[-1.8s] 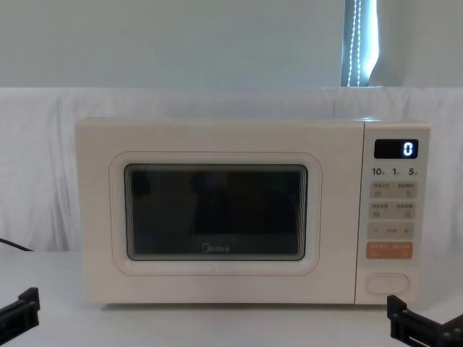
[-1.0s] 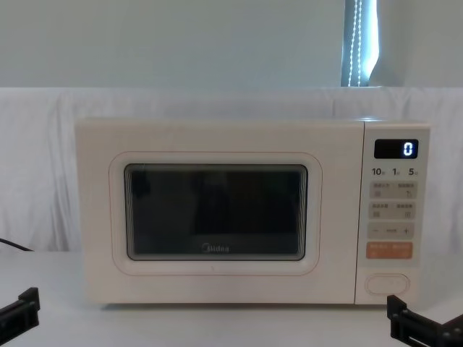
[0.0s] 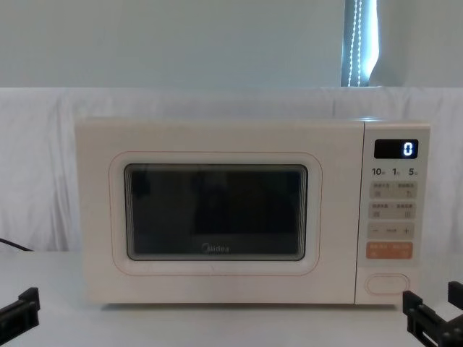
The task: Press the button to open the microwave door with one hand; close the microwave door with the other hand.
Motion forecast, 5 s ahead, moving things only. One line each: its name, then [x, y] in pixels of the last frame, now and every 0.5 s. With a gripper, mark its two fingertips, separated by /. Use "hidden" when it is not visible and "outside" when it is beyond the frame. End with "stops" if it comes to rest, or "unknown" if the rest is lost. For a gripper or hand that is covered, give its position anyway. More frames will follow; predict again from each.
right gripper: [407, 300]/[452, 291] [422, 299]/[444, 295] [429, 298]/[437, 297] [425, 291]/[433, 290] [413, 282]/[420, 282] [403, 279]/[409, 279] [395, 284]/[402, 284] [394, 285]/[400, 285] [394, 284]/[400, 284] [393, 282]/[399, 282] [389, 281]/[395, 281]

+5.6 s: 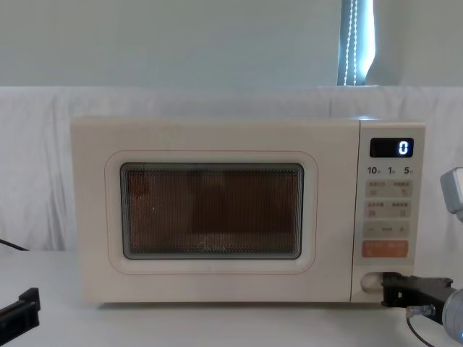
cream microwave door: [216, 211] [215, 211] [222, 225] [184, 241] [164, 244] [151, 244] [139, 244] stops
right gripper: [385, 280]/[391, 280] [382, 280]/[389, 280] [378, 280]/[384, 280] [383, 280]/[390, 280] [394, 281]/[401, 281] [406, 283]/[413, 282] [418, 284]/[425, 283] [432, 289]/[437, 288] [446, 294]/[449, 293] [460, 300]/[461, 299] outside

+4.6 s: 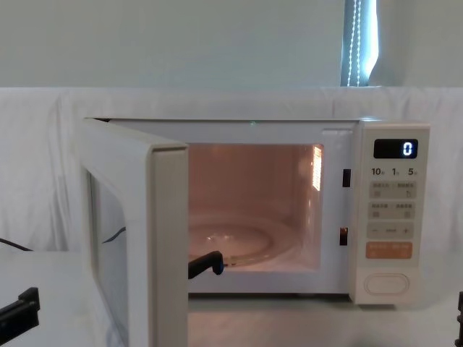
left gripper: [33, 297]/[0, 299] [33, 297]/[0, 299] [33, 297]/[0, 299] [32, 297]/[0, 298] [29, 296]/[0, 298] [26, 296]/[0, 298] [12, 296]/[0, 298] outside outside [7, 276]/[0, 277] [22, 232]/[14, 233]
right gripper: [462, 301]/[462, 300] outside [452, 302]/[462, 297] [448, 302]/[462, 297] [442, 303]/[462, 297] [435, 303]/[462, 297] stops

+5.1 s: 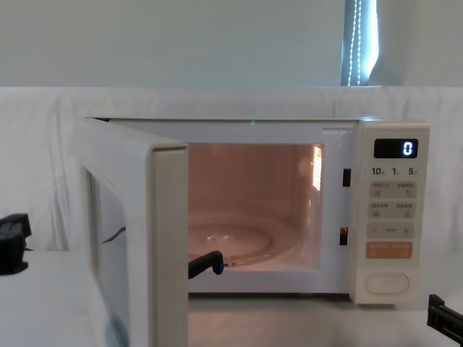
cream microwave door: [136, 244] [136, 244] [136, 244] [162, 244] [185, 241] [201, 237] [217, 234] [222, 228] [224, 223] [224, 218] [222, 214]
left gripper: [25, 223]/[17, 224] [50, 181]/[43, 182] [78, 160]/[71, 160] [115, 158]/[108, 158] [148, 159]/[141, 159] [178, 157]/[171, 157] [208, 156]/[202, 156] [226, 152]/[220, 152] [241, 147]/[235, 147] [242, 142]/[236, 142] [241, 140]/[234, 140]

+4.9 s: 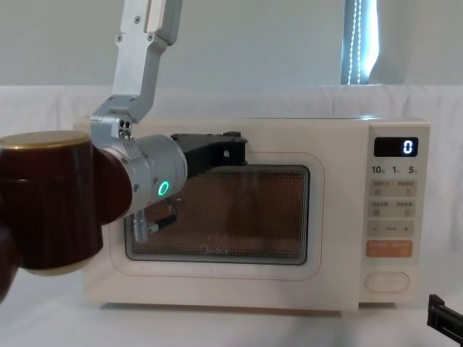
left gripper: [240, 140]/[234, 140] [243, 140]/[237, 140] [242, 140]/[236, 140] [241, 144]/[235, 144] [219, 164]/[213, 164] [177, 205]/[170, 205] [135, 239]/[128, 239] [124, 250]/[117, 251] [112, 262]/[105, 263] [106, 269]/[98, 270] [122, 266]/[90, 268]

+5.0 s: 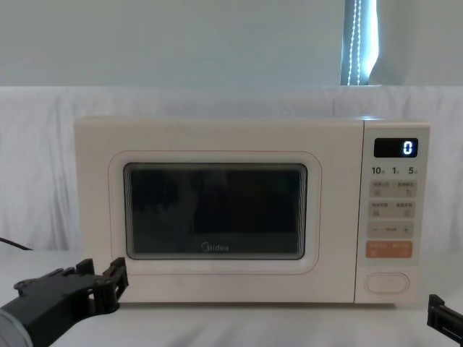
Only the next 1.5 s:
left gripper: [122, 266]/[90, 268] [137, 266]/[74, 269] [141, 266]/[71, 269] [142, 266]/[70, 270]

